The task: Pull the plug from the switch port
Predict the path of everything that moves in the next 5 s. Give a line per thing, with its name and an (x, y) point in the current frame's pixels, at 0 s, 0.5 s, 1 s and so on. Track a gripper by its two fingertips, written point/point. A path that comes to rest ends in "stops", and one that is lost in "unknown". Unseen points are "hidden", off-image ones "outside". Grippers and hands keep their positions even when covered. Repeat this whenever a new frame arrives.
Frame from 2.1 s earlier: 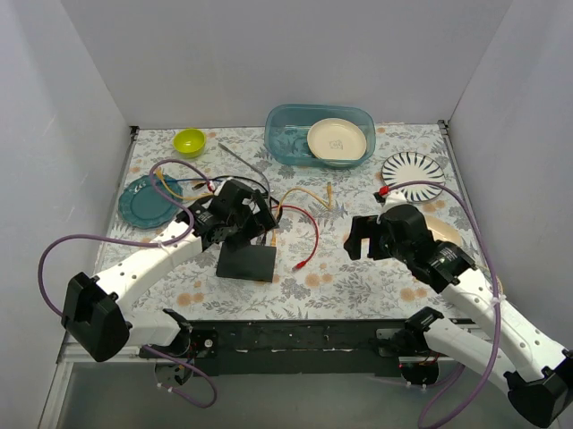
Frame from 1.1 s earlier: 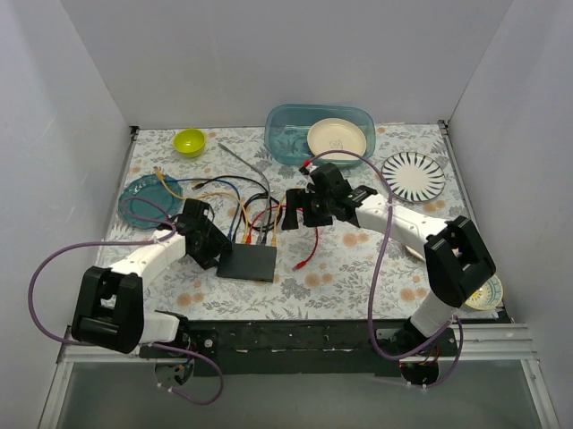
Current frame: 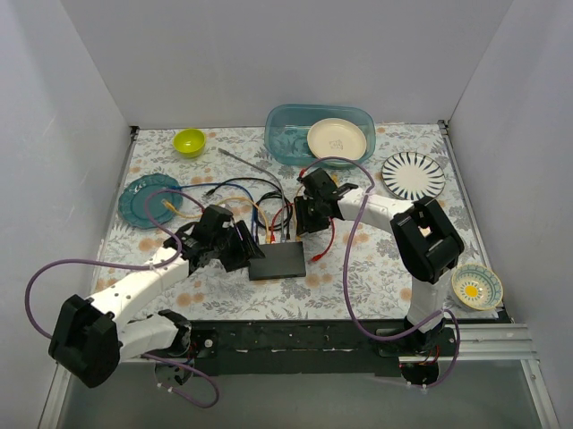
black network switch: (277, 261) (276, 263) (275, 266) (272, 269) (267, 264) (270, 264) (270, 264) (272, 259) (277, 238) (281, 213) (273, 207)
yellow ethernet cable: (312, 195) (312, 196) (314, 200) (318, 205) (331, 226) (355, 265) (355, 265) (354, 271) (327, 291) (244, 284) (224, 271)
black ethernet cable: (261, 191) (263, 192) (266, 195) (272, 198) (288, 208) (322, 230) (322, 230) (324, 237) (320, 265) (289, 276) (292, 274)
gray ethernet cable: (268, 180) (269, 181) (273, 185) (282, 191) (296, 201) (324, 223) (324, 223) (330, 230) (341, 262) (307, 294) (293, 292)
red ethernet cable: (310, 219) (310, 220) (312, 223) (317, 234) (323, 250) (333, 275) (333, 275) (330, 280) (303, 288) (245, 261) (239, 251)
yellow ethernet cable: (225, 206) (225, 206) (227, 208) (237, 208) (258, 204) (294, 202) (294, 202) (300, 206) (323, 230) (322, 264) (316, 259)
blue ethernet cable: (228, 194) (229, 194) (232, 195) (241, 196) (262, 197) (298, 200) (298, 200) (308, 206) (342, 240) (335, 279) (329, 274)
coiled black cable: (271, 213) (272, 214) (274, 215) (280, 219) (296, 224) (324, 234) (325, 235) (327, 244) (322, 267) (284, 267) (272, 262)
robot's left gripper: (250, 263)/(264, 255) (268, 293)/(272, 292) (261, 296)/(267, 293) (253, 296)/(265, 291) (231, 275)/(242, 269) (243, 236)/(253, 230) (278, 293)/(285, 292) (287, 303)/(292, 302) (275, 274)/(281, 270) (252, 233)/(259, 227) (234, 225)/(242, 218)
robot's right gripper: (298, 233)/(308, 231) (297, 234)/(306, 232) (296, 251)/(302, 250) (293, 255)/(300, 253) (293, 265)/(304, 261) (295, 209)/(306, 206) (299, 219)/(307, 218) (306, 230)/(313, 229) (320, 246)/(328, 245) (306, 265)/(314, 264) (291, 235)/(298, 234)

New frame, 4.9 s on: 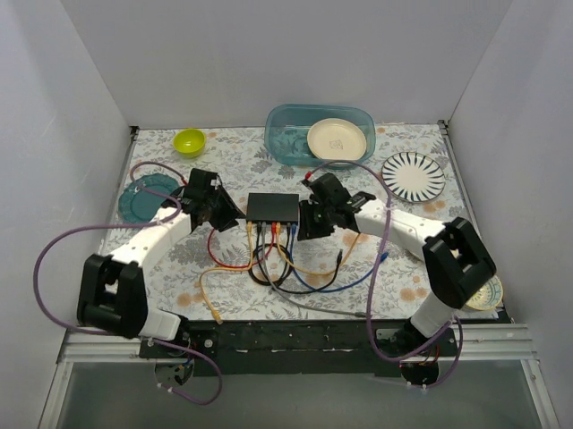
robot's left gripper: (237, 223)/(244, 216) (230, 249)/(238, 242) (231, 253)/(243, 244) (233, 244)/(253, 223) (239, 242)/(256, 222) (237, 239)/(250, 221) (237, 229)/(243, 215) (241, 229)/(247, 218) (247, 225)/(251, 217) stops
robot's right gripper: (299, 238)/(306, 238) (284, 237)/(291, 237) (294, 227)/(303, 227) (269, 197)/(291, 197) (283, 188)/(302, 192) (261, 200)/(269, 202) (255, 207)/(261, 210) stops

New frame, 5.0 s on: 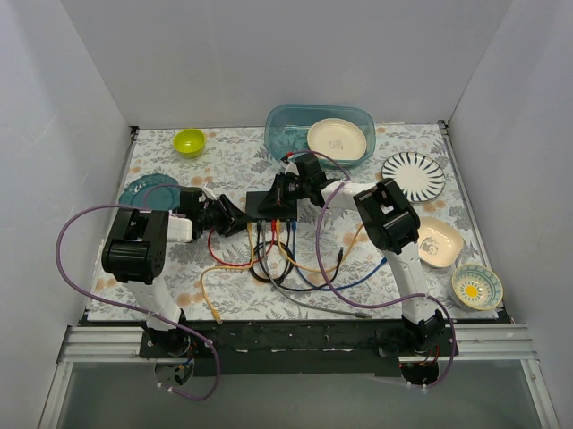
robot's left gripper: (247, 226)/(253, 220) (249, 229)/(252, 224) (247, 228)/(251, 220) (244, 224)/(248, 216) (244, 224)/(248, 218) (249, 224)/(253, 218) (250, 224)/(253, 219) (252, 225)/(254, 222) (253, 228)/(255, 226) (242, 241)/(244, 238) (207, 240)/(220, 224)
robot's right gripper: (259, 208)/(260, 208) (260, 207)/(260, 208) (261, 207)/(261, 207) (261, 207)/(262, 207) (262, 206)/(263, 207) (262, 206)/(263, 207) (263, 206)/(263, 206) (264, 205)/(265, 206) (266, 209)/(266, 209) (261, 221)/(261, 221) (268, 199)/(270, 200)

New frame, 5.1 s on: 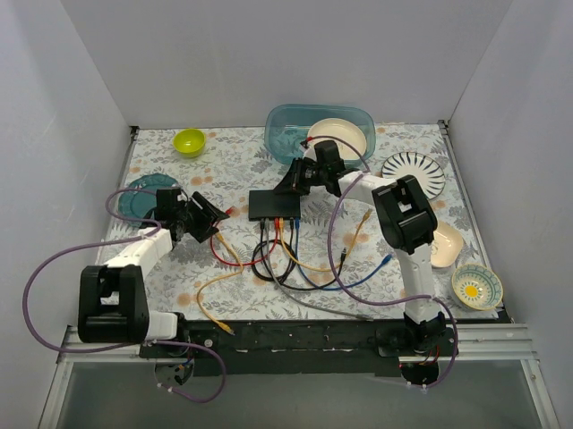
black ethernet cable: (294, 274) (294, 274) (294, 274) (294, 274) (294, 274) (294, 274) (297, 276) (297, 281) (283, 283) stops
robot's left gripper: (218, 229)/(228, 216) (254, 233)/(261, 224) (258, 225)/(263, 217) (257, 224)/(261, 217) (261, 223)/(265, 217) (262, 223)/(264, 219) (263, 224)/(265, 220) (252, 241)/(254, 239) (222, 251)/(234, 234) (257, 225)/(267, 213) (266, 224)/(271, 217)
robot's right gripper: (273, 191)/(274, 192) (276, 195)/(277, 196) (273, 202)/(273, 202) stops

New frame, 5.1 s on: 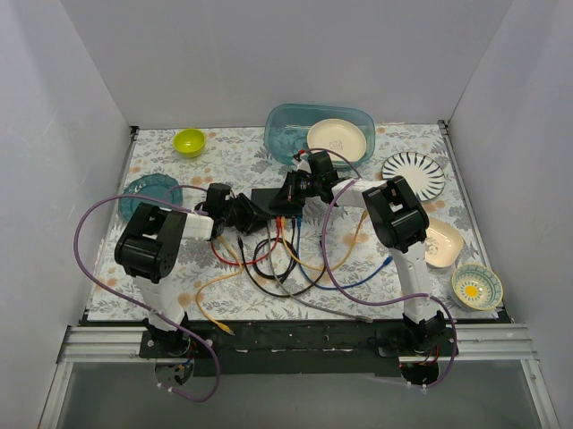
gray ethernet cable: (298, 293) (298, 293) (299, 293) (297, 301) (282, 308) stops
robot's left gripper: (266, 223)/(271, 216) (267, 222)/(270, 217) (269, 220)/(271, 216) (266, 231)/(268, 228) (235, 238)/(239, 232) (252, 219)/(265, 204) (277, 225)/(284, 218) (278, 219)/(282, 211) (278, 219)/(282, 213) (279, 221)/(281, 216) (279, 220)/(280, 218)
robot's right gripper: (271, 205)/(271, 205) (271, 204)/(271, 205) (271, 204)/(271, 205) (272, 204)/(272, 204) (274, 206)/(274, 206) (282, 204)/(282, 204) (293, 201)/(293, 201) (290, 202)/(290, 202) (288, 202)/(288, 202) stops

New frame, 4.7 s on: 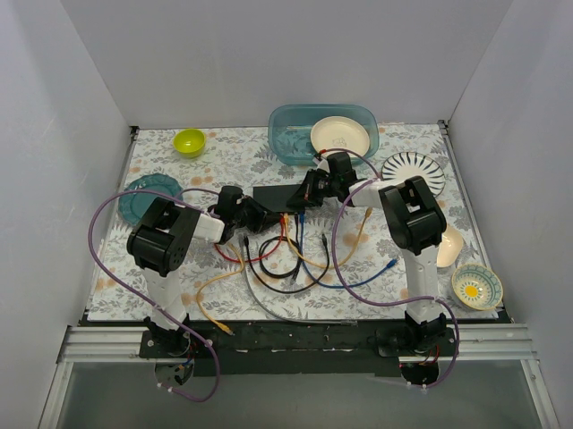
yellow ethernet cable: (219, 281) (219, 281) (215, 286) (205, 291) (200, 288) stops
black ethernet cable: (286, 282) (286, 282) (286, 282) (273, 276) stops
gray ethernet cable: (279, 307) (279, 308) (278, 309) (272, 308) (266, 311) stops
red ethernet cable: (243, 248) (242, 251) (232, 267) (201, 278) (201, 283) stops
robot's left gripper: (280, 219)/(281, 218) (278, 225)/(279, 223) (270, 245)/(271, 243) (226, 249)/(236, 234) (272, 227)/(278, 220) (283, 228)/(289, 220) (281, 227)/(285, 219) (280, 223)/(284, 214) stops

